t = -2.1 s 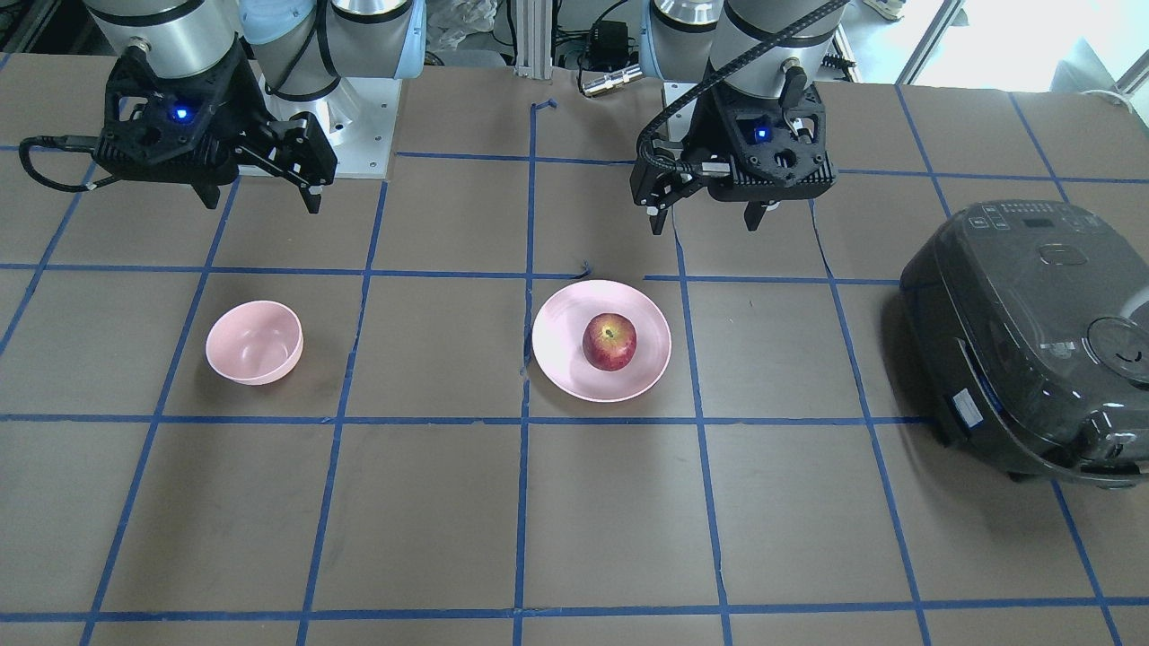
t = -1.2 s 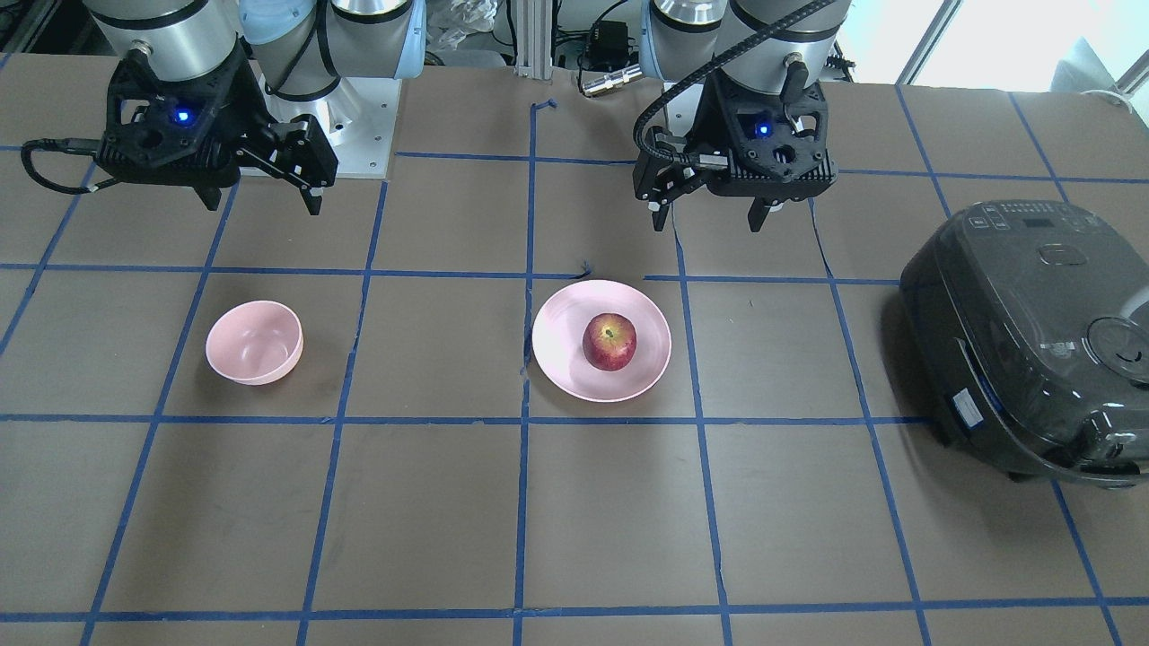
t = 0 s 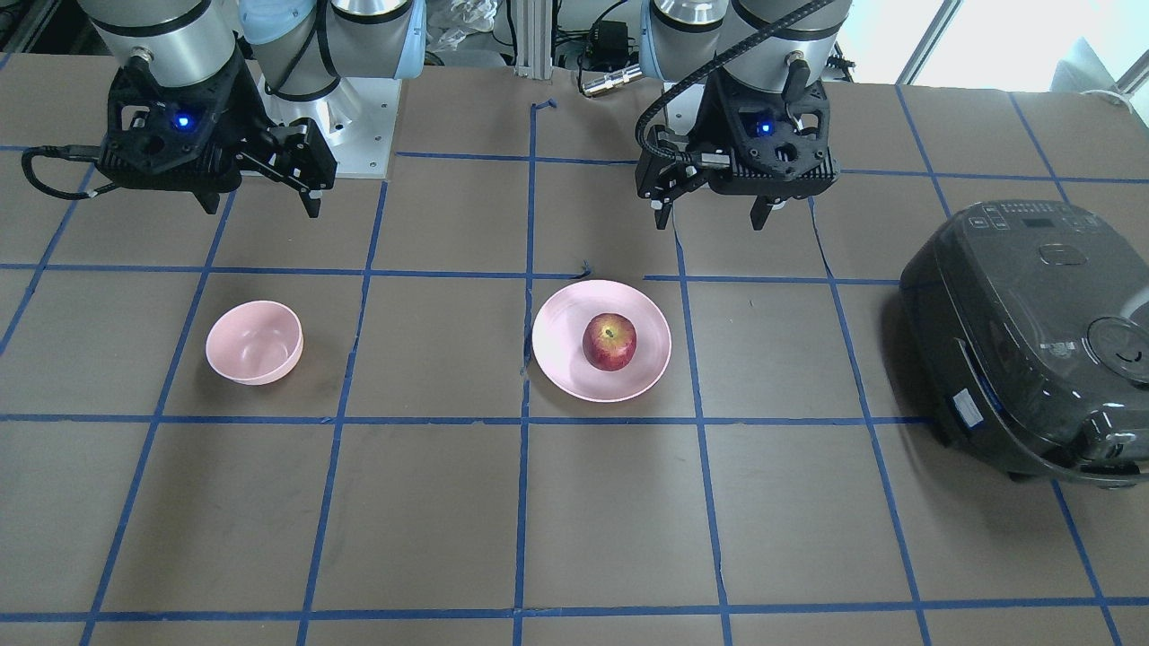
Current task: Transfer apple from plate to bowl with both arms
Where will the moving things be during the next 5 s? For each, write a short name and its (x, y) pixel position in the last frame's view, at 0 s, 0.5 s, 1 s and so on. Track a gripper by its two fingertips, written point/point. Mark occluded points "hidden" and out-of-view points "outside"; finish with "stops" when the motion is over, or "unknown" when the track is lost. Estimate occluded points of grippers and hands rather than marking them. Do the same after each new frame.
red apple: (610, 341) (610, 341) (610, 341) (610, 341) (610, 341) (610, 341) (609, 342) (603, 350) (596, 357) (583, 346) (571, 333)
small pink bowl: (253, 343) (253, 343) (253, 343) (253, 343) (253, 343) (253, 343) (253, 342) (252, 340) (252, 338) (272, 326) (319, 325)
robot's left gripper: (751, 224)/(664, 226) (751, 230)/(664, 232) (721, 263)/(644, 272) (673, 309)/(606, 321) (636, 327)/(576, 336) (634, 343)/(574, 347) (633, 350)/(583, 354) (633, 362)/(579, 365) (629, 359)/(569, 364) (617, 341)/(554, 347) (604, 327)/(540, 333)
robot's right gripper: (313, 211)/(220, 208) (315, 212)/(223, 209) (313, 214)/(221, 211) (221, 244)/(130, 241) (174, 296)/(90, 292) (208, 320)/(133, 324) (227, 335)/(164, 342) (244, 348)/(187, 354) (227, 348)/(215, 349) (224, 328)/(222, 328) (298, 323)/(295, 324)

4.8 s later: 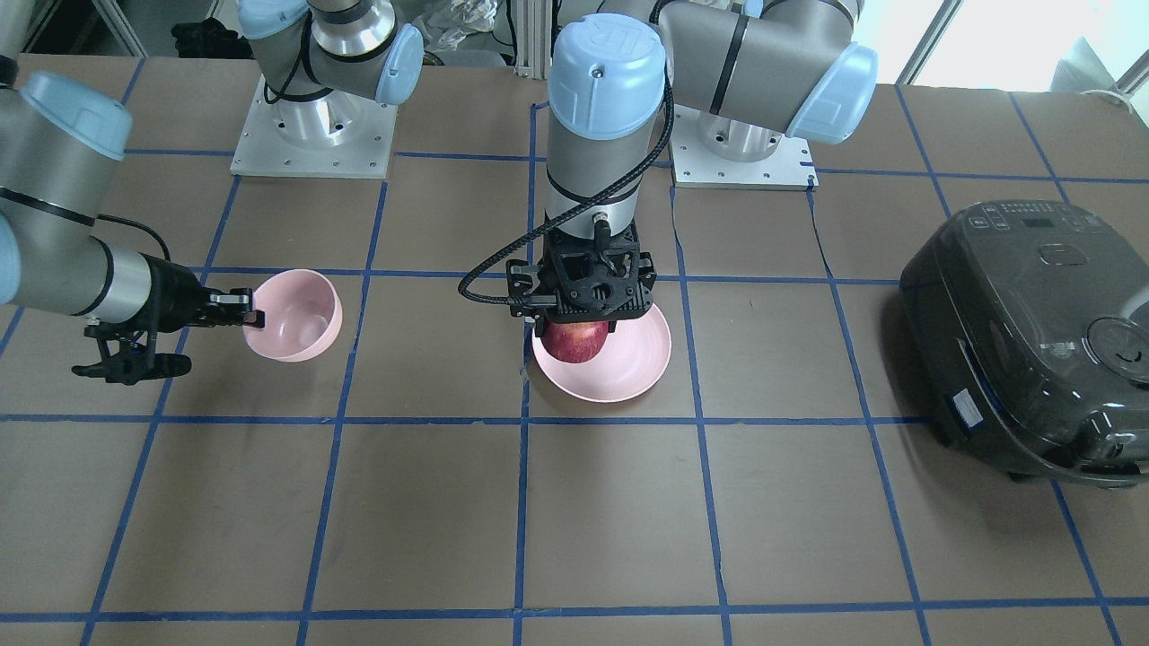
red apple: (573, 334) (569, 332) (564, 332) (559, 332) (553, 332) (495, 338) (437, 345) (424, 350) stops
small pink bowl: (293, 316) (374, 344) (409, 356) (415, 357) stops
robot's left gripper: (607, 329)/(543, 335) (600, 327)/(536, 334) (599, 328)/(537, 335) (595, 328)/(533, 336) (580, 325)/(519, 337) (520, 326)/(463, 343) (452, 339)/(399, 358) (447, 341)/(395, 360) (455, 336)/(392, 359) (503, 307)/(429, 319) (624, 218)/(541, 220)
robot's right gripper: (266, 321)/(264, 321) (357, 343)/(354, 343) (386, 354)/(383, 354) (394, 348)/(391, 348) (392, 357)/(353, 353) (302, 361)/(231, 351) (220, 314)/(138, 300) (197, 294)/(111, 277) (193, 273)/(105, 257) (223, 258)/(131, 246) (264, 244)/(169, 236)

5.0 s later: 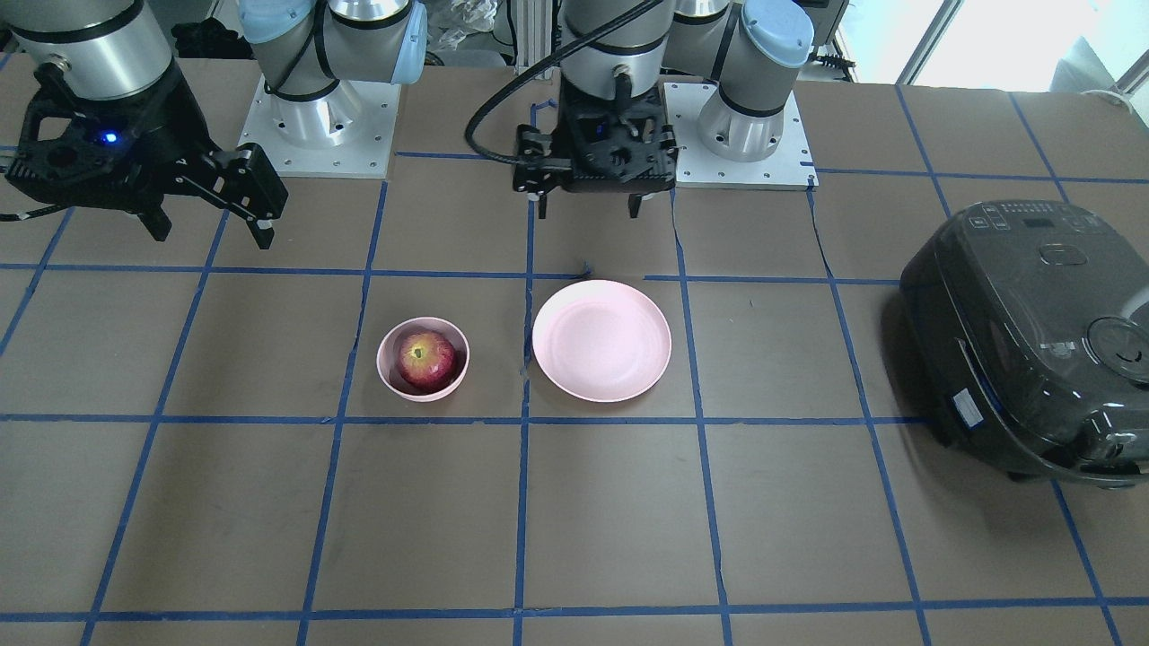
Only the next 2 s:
robot's left gripper: (616, 220)/(534, 223) (763, 222)/(676, 225) (792, 227)/(705, 231) stops

